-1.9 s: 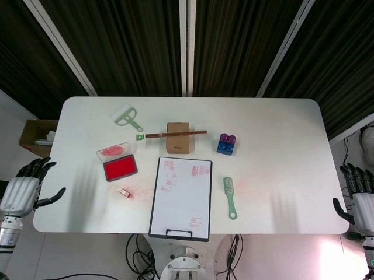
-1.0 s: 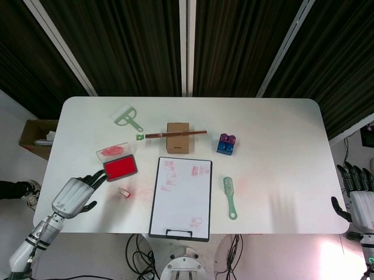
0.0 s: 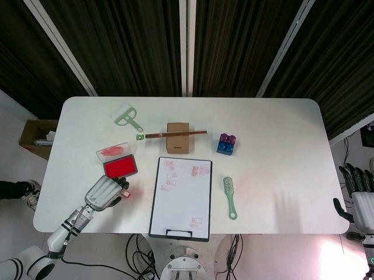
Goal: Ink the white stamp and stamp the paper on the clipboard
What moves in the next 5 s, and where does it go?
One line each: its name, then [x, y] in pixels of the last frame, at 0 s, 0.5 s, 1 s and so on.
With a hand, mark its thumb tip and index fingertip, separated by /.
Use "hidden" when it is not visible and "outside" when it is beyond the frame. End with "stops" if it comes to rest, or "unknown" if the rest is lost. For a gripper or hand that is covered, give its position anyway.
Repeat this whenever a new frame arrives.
white stamp: [124, 192] [124, 192] [124, 191] [123, 191] [121, 185] [117, 172] [116, 165] [118, 166] [117, 166] [123, 167] [154, 188]
left robot hand: [120, 198]/[127, 187] [122, 195]/[127, 187] [123, 194]/[127, 187] [123, 194]/[126, 187] [120, 188]/[122, 181] [117, 175]/[118, 168] [117, 168]/[117, 161] [118, 168]/[118, 161] [118, 169]/[118, 162] [123, 169]/[123, 162] [154, 191]/[156, 184]

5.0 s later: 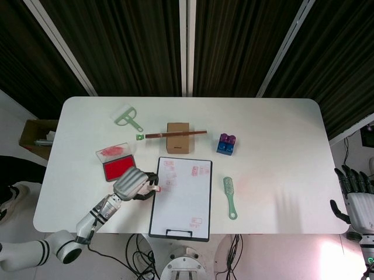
white stamp: [154, 188] [164, 194] [165, 193] [164, 194] [163, 194] [161, 192] [147, 185] [128, 186] [119, 187] [117, 188] [116, 189]
left robot hand: [154, 191]/[156, 184] [165, 197]/[168, 190] [166, 196]/[168, 190] [165, 197]/[167, 190] [164, 197]/[166, 190] [162, 196]/[165, 188] [147, 188]/[149, 181] [128, 190]/[128, 182] [119, 191]/[120, 183] stops

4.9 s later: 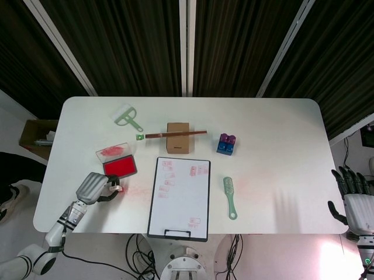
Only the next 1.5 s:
left robot hand: [117, 191]/[117, 185] [116, 192]/[117, 185] [115, 193]/[116, 185] [109, 191]/[111, 180]

